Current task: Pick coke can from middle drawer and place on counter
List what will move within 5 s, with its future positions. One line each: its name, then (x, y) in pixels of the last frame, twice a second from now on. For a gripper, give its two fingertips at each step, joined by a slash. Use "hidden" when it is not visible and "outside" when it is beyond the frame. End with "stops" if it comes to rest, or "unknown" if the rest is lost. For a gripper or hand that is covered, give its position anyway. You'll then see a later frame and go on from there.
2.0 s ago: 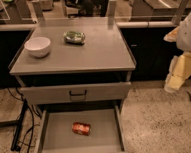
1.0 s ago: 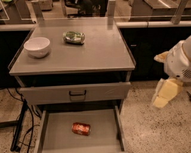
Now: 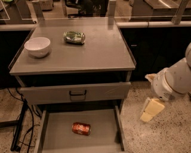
white gripper with yellow fingers: (144, 120)/(145, 76) (134, 125)/(136, 81) (115, 134)/(119, 91) (107, 140)/(113, 99) (104, 142)/(110, 102) (94, 142)/(101, 105) (85, 144)/(93, 109) (82, 145)/(92, 113) (83, 143)/(95, 112) (84, 141)/(97, 111) (85, 139)/(99, 110)

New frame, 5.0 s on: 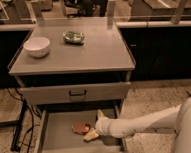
red coke can: (81, 129) (81, 129) (81, 129) (81, 129) (81, 129) (81, 129) (81, 129) (81, 128) (81, 128) (82, 125) (82, 122)
white gripper with yellow fingers: (85, 139)/(99, 110) (83, 138)/(97, 110) (82, 139)/(95, 111) (81, 140)/(94, 112) (80, 141)/(93, 114) (79, 141)/(92, 115) (79, 139)/(90, 116) (80, 133)/(87, 120) (81, 132)/(86, 121) (81, 129)/(86, 118) (81, 126)/(86, 115)

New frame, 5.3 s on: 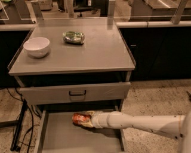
red coke can: (82, 120) (86, 119) (91, 118) (94, 117) (96, 112) (100, 97) (101, 85) (101, 73) (101, 62) (98, 56) (95, 50)
white gripper with yellow fingers: (81, 124)/(86, 113) (86, 124)/(91, 112) (91, 124)/(96, 111) (94, 124)/(99, 110) (95, 119)/(101, 104) (99, 105)/(105, 89) (101, 92)/(107, 76) (101, 81)/(107, 65) (101, 69)/(107, 53) (98, 62)/(103, 47) (95, 54)/(99, 41)

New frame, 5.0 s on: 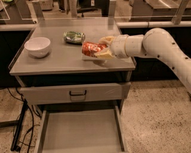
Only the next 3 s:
red coke can: (95, 50) (92, 49) (90, 50) stops
white gripper with yellow fingers: (95, 54)/(99, 41) (92, 53)/(96, 40) (90, 54)/(94, 41) (89, 54)/(94, 42) (90, 54)/(94, 42) (90, 55)/(94, 42) (90, 60)/(98, 39)

